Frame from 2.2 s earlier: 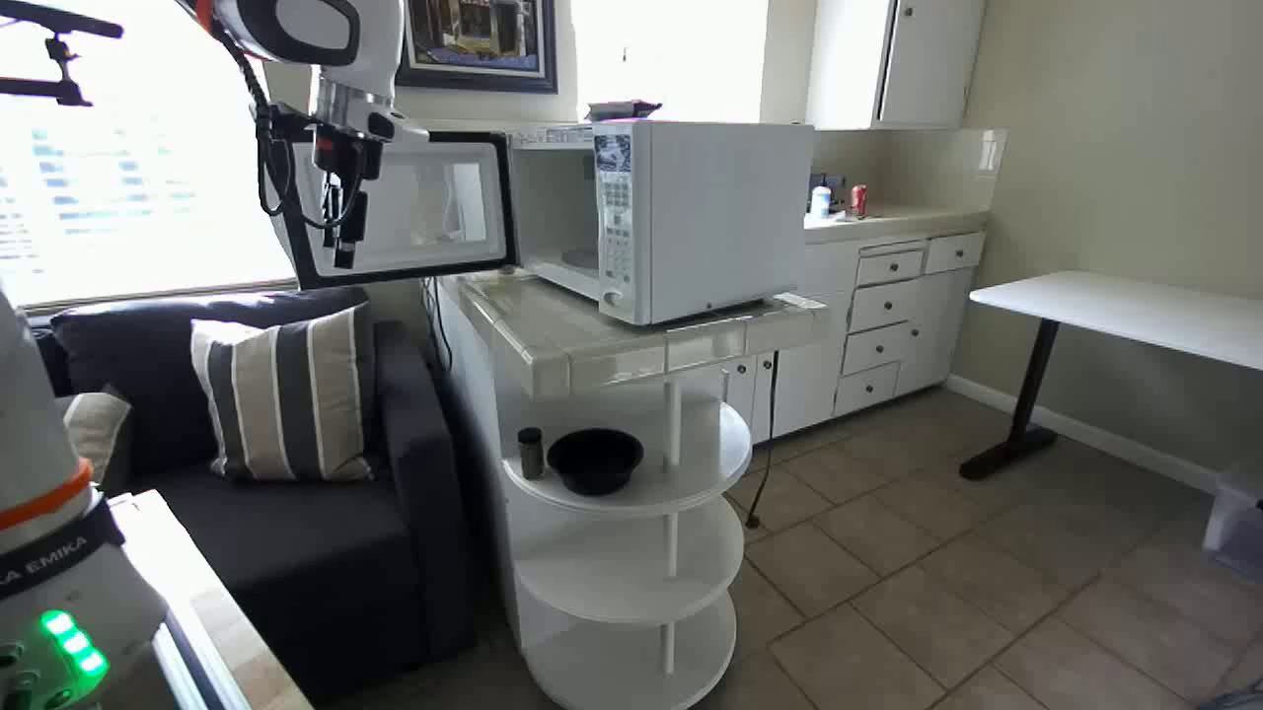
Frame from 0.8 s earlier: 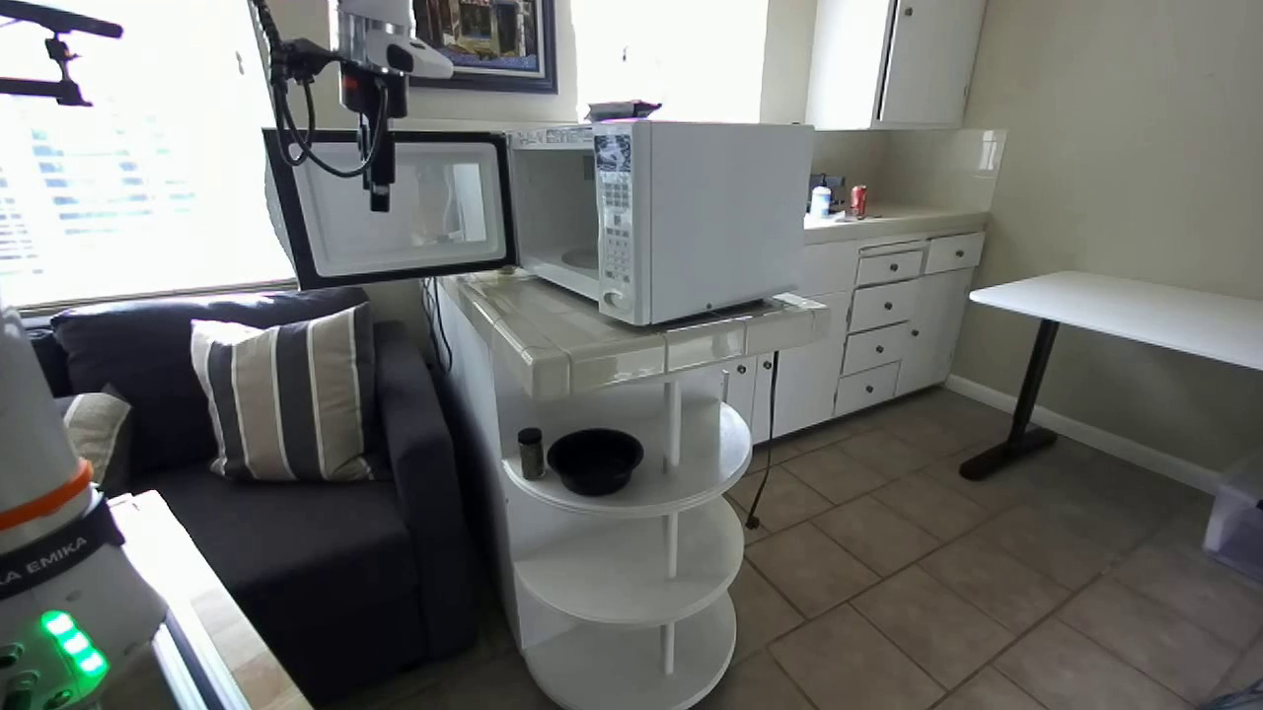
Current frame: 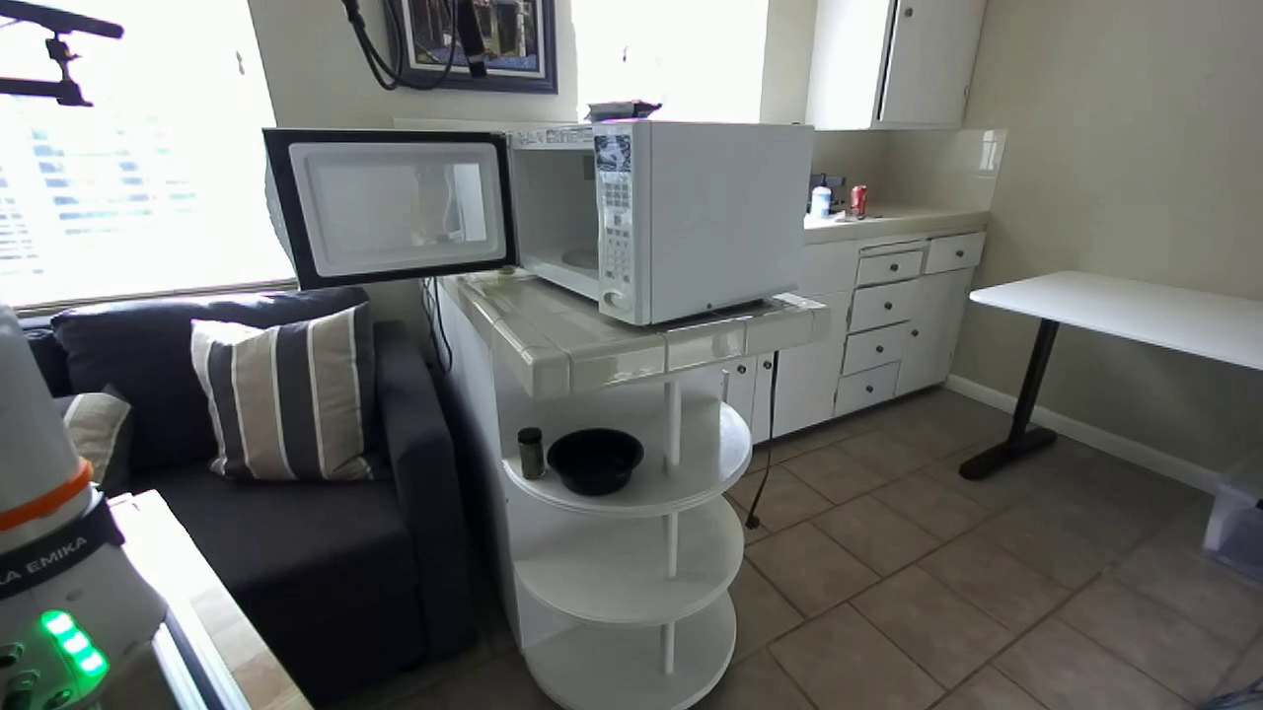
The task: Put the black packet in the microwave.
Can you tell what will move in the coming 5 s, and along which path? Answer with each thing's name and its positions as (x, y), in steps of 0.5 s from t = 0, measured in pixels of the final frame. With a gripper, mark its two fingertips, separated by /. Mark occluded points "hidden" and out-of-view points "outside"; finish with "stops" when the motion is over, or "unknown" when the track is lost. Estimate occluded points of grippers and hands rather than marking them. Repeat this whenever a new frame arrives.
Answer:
black packet: (624, 110) (624, 110) (624, 110) (624, 110) (624, 110) (623, 109) (600, 106) (558, 103) (517, 99) (474, 173) (507, 217)
gripper: (481, 77)/(467, 44) (541, 91)/(524, 52) (559, 95)/(544, 54) (565, 91)/(551, 50) (594, 106)/(581, 66) (598, 116)/(592, 91) (593, 108)/(593, 106) (574, 96)/(574, 96) (488, 78)/(488, 77) (456, 111)/(456, 111) (490, 165)/(490, 165)

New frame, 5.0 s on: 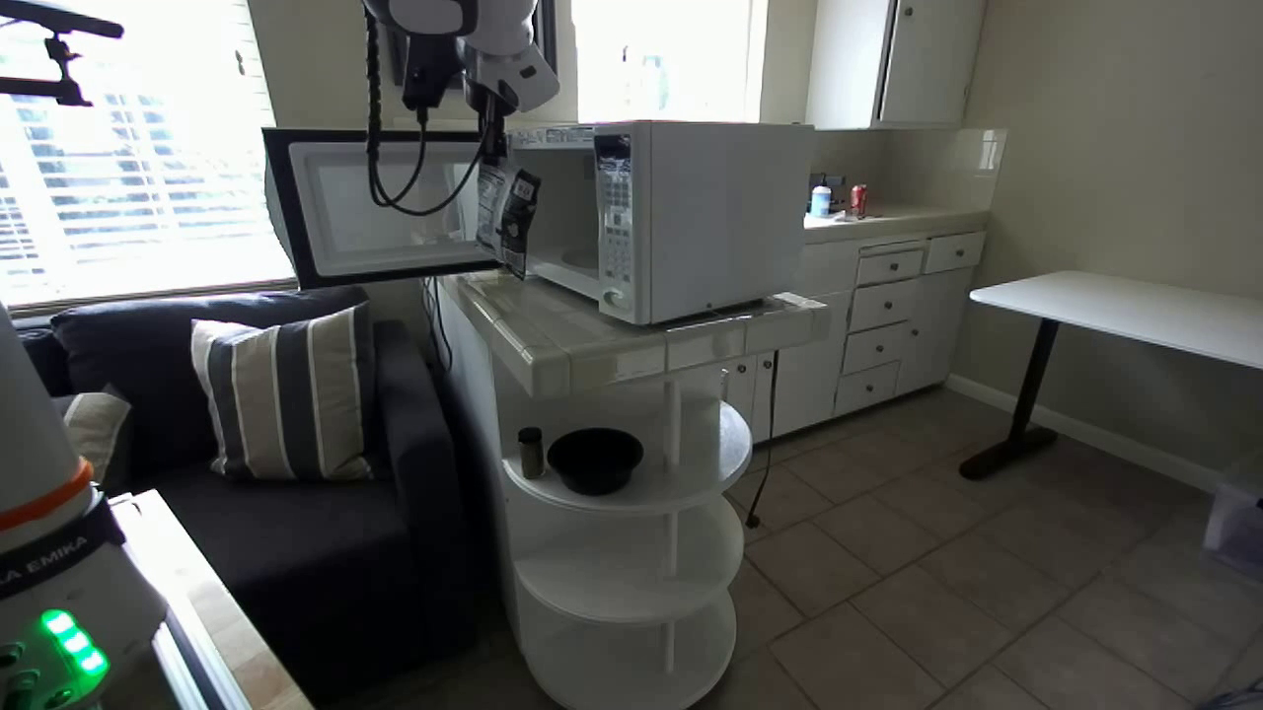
black packet: (507, 217) (525, 215) (542, 213) (559, 212) (564, 235) (563, 246) (573, 238) (585, 225) (589, 235) (596, 248) (607, 245)
gripper: (490, 165)/(490, 165) (513, 186)/(513, 185) (524, 165)/(524, 164) (540, 170)/(540, 170) (544, 209)/(544, 209) (541, 239)/(541, 238) (566, 236)/(566, 236) (577, 192)/(577, 192) (579, 224)/(579, 224) (577, 253)/(577, 253) (586, 230)/(586, 230)

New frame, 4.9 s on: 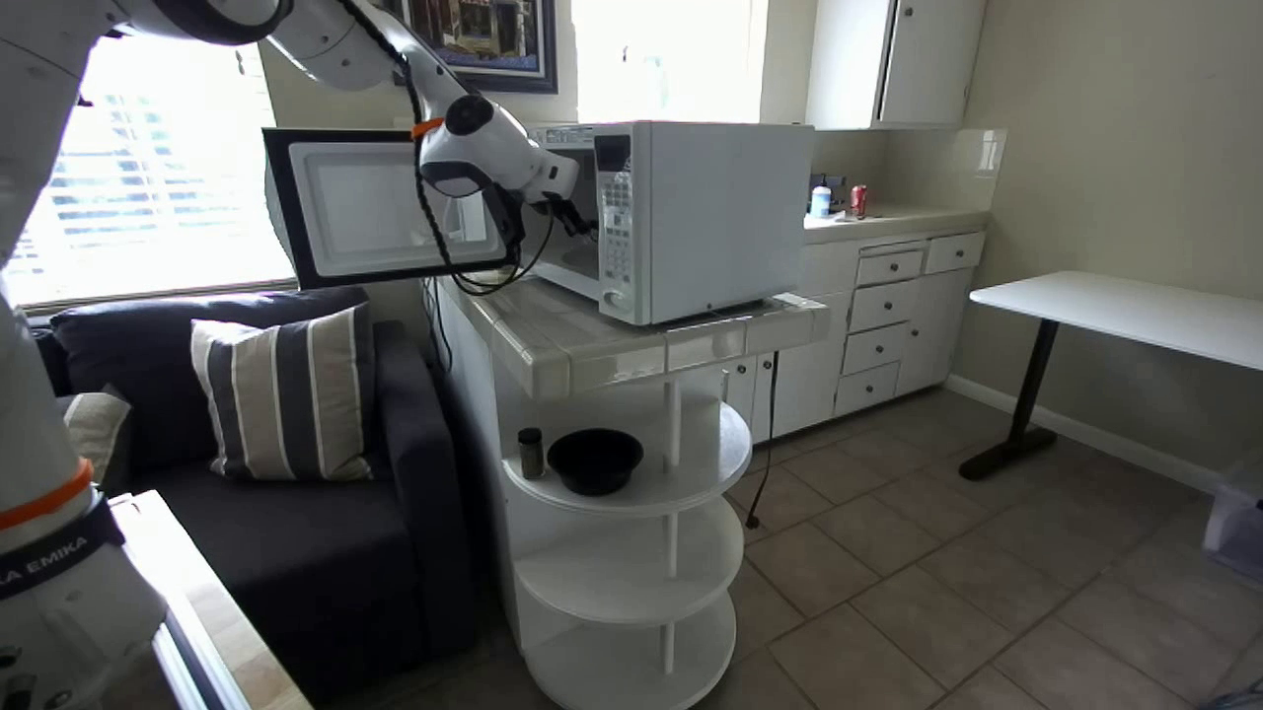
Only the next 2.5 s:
gripper: (584, 230)/(584, 230) (594, 246)/(591, 241) (585, 260)/(575, 237) (548, 254)/(537, 220) (522, 217)/(507, 187) (501, 123)/(471, 111)

